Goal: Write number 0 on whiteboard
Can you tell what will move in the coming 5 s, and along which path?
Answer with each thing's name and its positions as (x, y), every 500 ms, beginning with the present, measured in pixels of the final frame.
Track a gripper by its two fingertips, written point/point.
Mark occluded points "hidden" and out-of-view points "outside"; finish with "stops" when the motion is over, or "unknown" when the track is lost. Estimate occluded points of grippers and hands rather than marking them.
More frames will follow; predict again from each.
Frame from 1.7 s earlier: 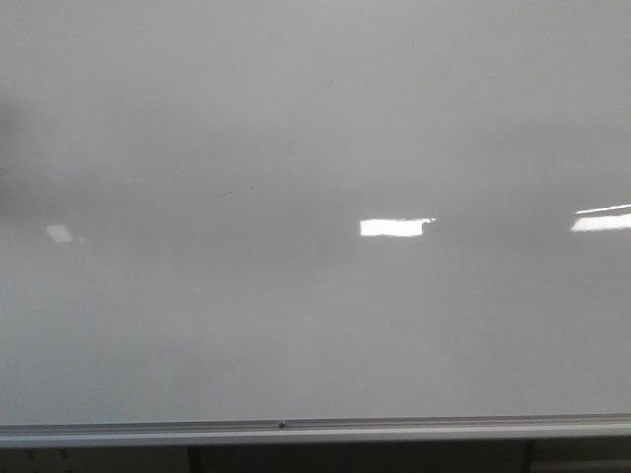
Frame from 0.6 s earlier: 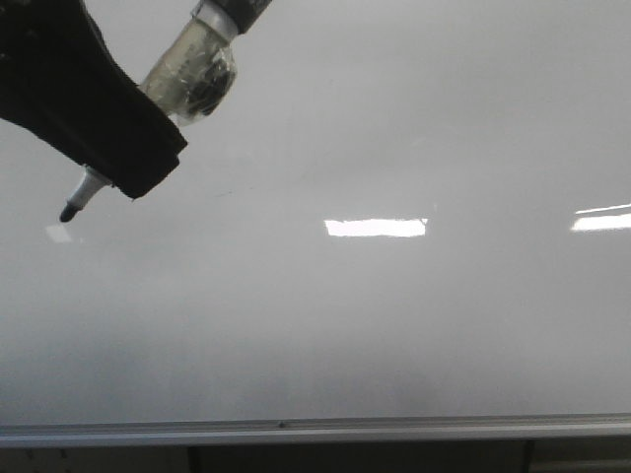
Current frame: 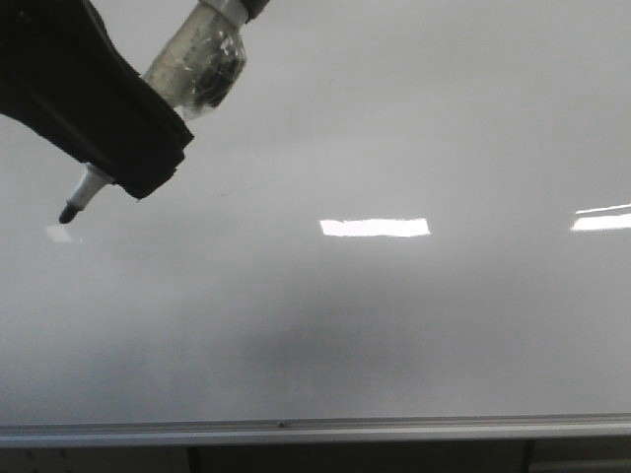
tape-wrapped white marker with black tip: (173, 89) (173, 89) (172, 89) (279, 76) (472, 37) (564, 3) (564, 8) (540, 11) (519, 4) (520, 16) (543, 29)
left gripper: (161, 176)/(174, 154) (161, 176)/(174, 154) (160, 177)/(173, 154) (170, 171)/(182, 147) (185, 161)/(197, 137) (187, 142)/(197, 121) (187, 126)/(196, 106) (191, 121)/(198, 100) stops
right gripper: outside (234, 0)/(246, 53) (221, 1)/(241, 30) (320, 1)/(340, 14) (454, 0)/(469, 5) outside outside outside outside outside (553, 1)/(564, 0)

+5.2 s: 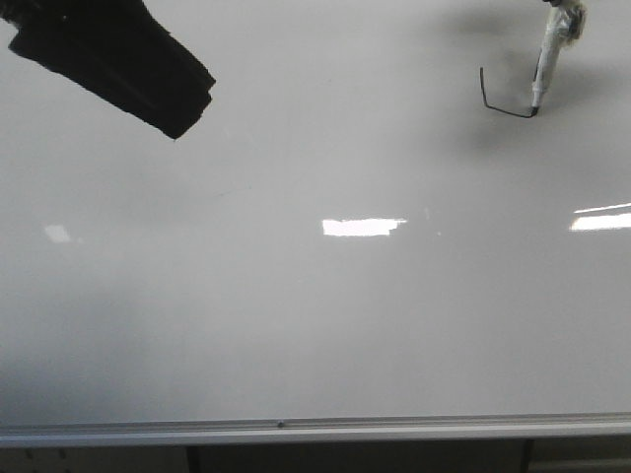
tape-wrapped white marker with black tip: (556, 32) (552, 10) (526, 4) (495, 3) (497, 2) hidden (359, 2) hidden hidden (221, 1) (204, 3)
left gripper: (192, 117)/(199, 98) (192, 117)/(199, 98) (192, 117)/(199, 98) (192, 117)/(199, 98) (205, 114)/(206, 96) (223, 108)/(215, 95) outside outside outside outside outside

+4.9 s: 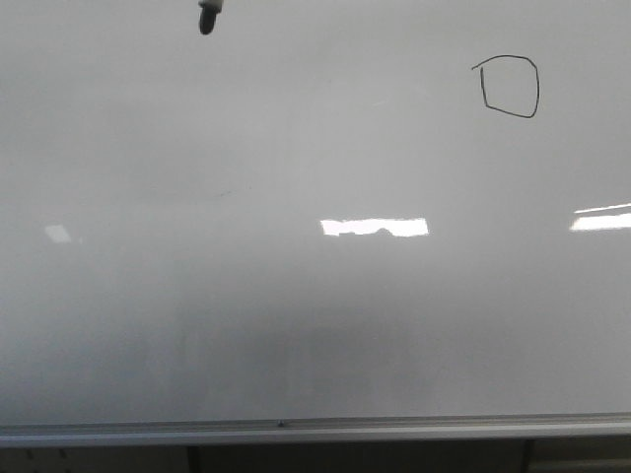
tape-wrapped white marker with black tip: (211, 2) (170, 10) hidden hidden hidden hidden hidden hidden hidden hidden hidden

